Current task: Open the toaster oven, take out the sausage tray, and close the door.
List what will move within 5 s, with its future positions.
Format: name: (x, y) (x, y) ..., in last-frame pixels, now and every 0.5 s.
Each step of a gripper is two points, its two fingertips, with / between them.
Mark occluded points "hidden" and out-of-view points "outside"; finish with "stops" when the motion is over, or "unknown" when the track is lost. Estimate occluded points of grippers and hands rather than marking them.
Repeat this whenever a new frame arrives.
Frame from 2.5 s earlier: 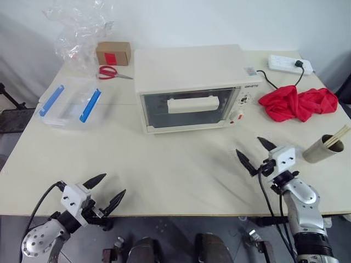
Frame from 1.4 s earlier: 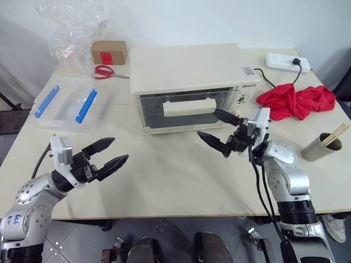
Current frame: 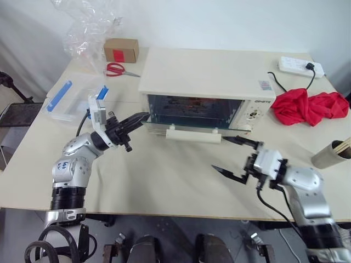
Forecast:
white toaster oven: (205, 92) (194, 92) (196, 92) (195, 91) (192, 91) (190, 91) (193, 92) (195, 93) stops
glass oven door with white handle: (196, 125) (183, 154) (183, 157) (182, 157) (180, 157) (180, 157) (182, 158) (184, 160) stops
ribbed metal baking tray: (194, 102) (184, 102) (186, 102) (185, 101) (182, 103) (182, 106) (185, 120) (189, 135) (190, 145) (180, 151) (170, 158)
red sausage: (199, 97) (189, 97) (190, 97) (189, 96) (190, 97) (192, 99) (197, 110) (201, 122) (202, 128) (199, 141) (195, 153)
left gripper: (149, 112)/(150, 115) (154, 144)/(154, 146) (149, 156)/(150, 158) (132, 140)/(141, 153) (132, 136)/(142, 148) (134, 130)/(144, 142) (137, 136)/(144, 144) (140, 142)/(144, 146) (146, 150)/(147, 151) (147, 157)/(147, 159) (147, 165)/(147, 167)
right gripper: (211, 165)/(222, 137) (246, 144)/(268, 119) (188, 138)/(200, 110) (184, 118)/(195, 100) (184, 118)/(190, 106) (186, 117)/(186, 113) (192, 132)/(192, 128) (199, 146)/(198, 144) (202, 156)/(202, 153) (204, 163)/(205, 153) (206, 170)/(209, 153)

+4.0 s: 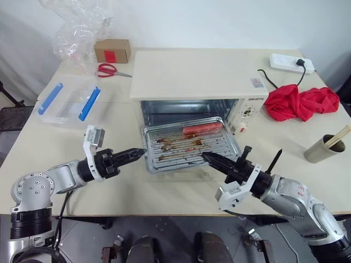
white toaster oven: (197, 94) (197, 94) (196, 95) (199, 96) (197, 96) (197, 96) (198, 96) (198, 96) (208, 97) (242, 100) (259, 102)
glass oven door with white handle: (186, 161) (186, 161) (185, 161) (189, 161) (186, 161) (186, 161) (189, 142) (191, 118) (198, 118) (230, 121) (247, 123)
ribbed metal baking tray: (190, 145) (180, 151) (170, 158) (146, 175) (115, 182) (84, 171) (82, 170) (87, 172) (118, 182) (156, 182) (167, 183)
red sausage: (202, 128) (199, 141) (195, 153) (173, 173) (146, 168) (111, 152) (100, 150) (93, 151) (119, 156) (170, 153) (183, 155)
left gripper: (146, 150)/(147, 151) (147, 157)/(147, 159) (147, 165)/(147, 167) (132, 184)/(132, 186) (109, 195)/(111, 197) (85, 187)/(88, 189) (81, 184)/(84, 186) (83, 186)/(86, 188) (107, 193)/(109, 195) (141, 187)/(141, 189) (150, 186)/(150, 189)
right gripper: (202, 156)/(202, 153) (204, 163)/(205, 153) (206, 170)/(209, 153) (224, 167)/(230, 146) (242, 163)/(242, 161) (229, 164)/(229, 162) (225, 149)/(225, 147) (223, 141)/(224, 137) (231, 171)/(234, 156) (244, 195)/(252, 167) (247, 197)/(259, 169)

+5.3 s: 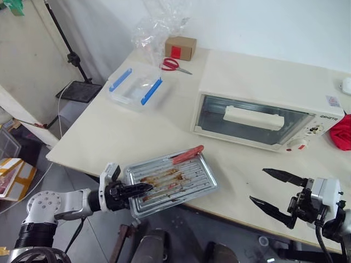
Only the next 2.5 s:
white toaster oven: (266, 101) (248, 99) (231, 97) (225, 96) (227, 97) (228, 97)
glass oven door with white handle: (253, 122) (237, 121) (221, 119) (216, 118) stops
ribbed metal baking tray: (170, 182) (155, 178) (139, 174) (158, 175) (189, 174) (213, 173)
red sausage: (188, 155) (172, 167) (157, 180) (170, 191) (196, 192) (216, 193)
left gripper: (152, 186)/(152, 188) (137, 184)/(137, 186) (122, 182)/(122, 185) (138, 181)/(139, 184) (168, 176)/(168, 178) (192, 171)/(191, 174)
right gripper: (250, 196)/(262, 169) (248, 196)/(260, 170) (247, 196)/(258, 170) (250, 197)/(262, 171) (259, 202)/(276, 176) (265, 204)/(287, 179)

